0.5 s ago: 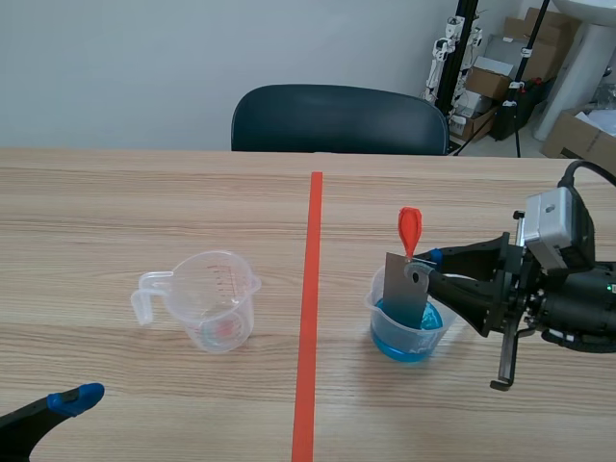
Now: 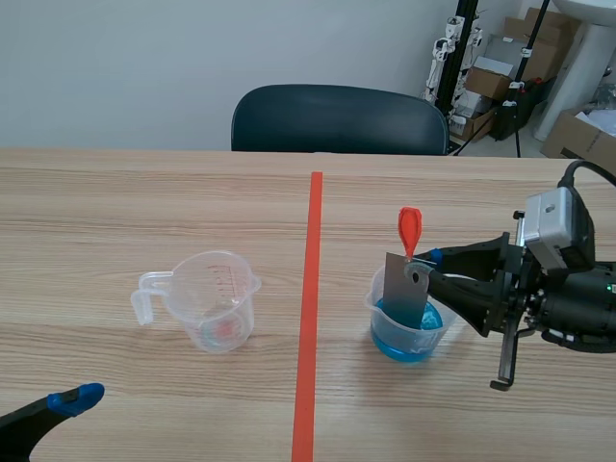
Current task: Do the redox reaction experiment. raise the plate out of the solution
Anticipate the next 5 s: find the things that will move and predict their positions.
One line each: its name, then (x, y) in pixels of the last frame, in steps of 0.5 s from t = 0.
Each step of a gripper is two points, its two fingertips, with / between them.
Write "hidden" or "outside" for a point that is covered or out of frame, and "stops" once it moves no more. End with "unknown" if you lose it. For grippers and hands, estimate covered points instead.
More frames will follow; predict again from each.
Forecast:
metal plate with red clip: (404, 292) (404, 292) (404, 292) (415, 276) (427, 240) (431, 192) (435, 145) (439, 123) (442, 117) stops
robot's left gripper: (99, 405)/outside (99, 405)/outside (99, 405)/outside (99, 405)/outside (105, 407)/outside (100, 405)/outside (99, 405)/outside (99, 405)/outside outside outside (9, 200)/(9, 200)
robot's right gripper: (418, 263)/(419, 262) (418, 263)/(419, 262) (418, 263)/(419, 262) (432, 244)/(432, 243) (447, 197)/(447, 196) (451, 158)/(452, 157) (473, 71)/(473, 70) (448, 67)/(448, 67) (461, 43)/(461, 43) (468, 43)/(468, 42) (468, 38)/(468, 38)

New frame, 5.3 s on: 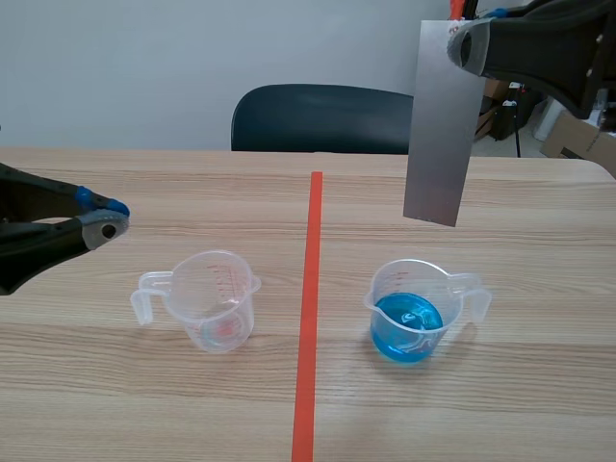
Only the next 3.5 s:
robot's left gripper: (117, 219)/(117, 219) (256, 193)/(256, 193) (310, 216)/(310, 216) (336, 224)/(336, 224) (333, 231)/(333, 231) (333, 231)/(333, 231) (340, 232)/(340, 232) (340, 232)/(340, 232)

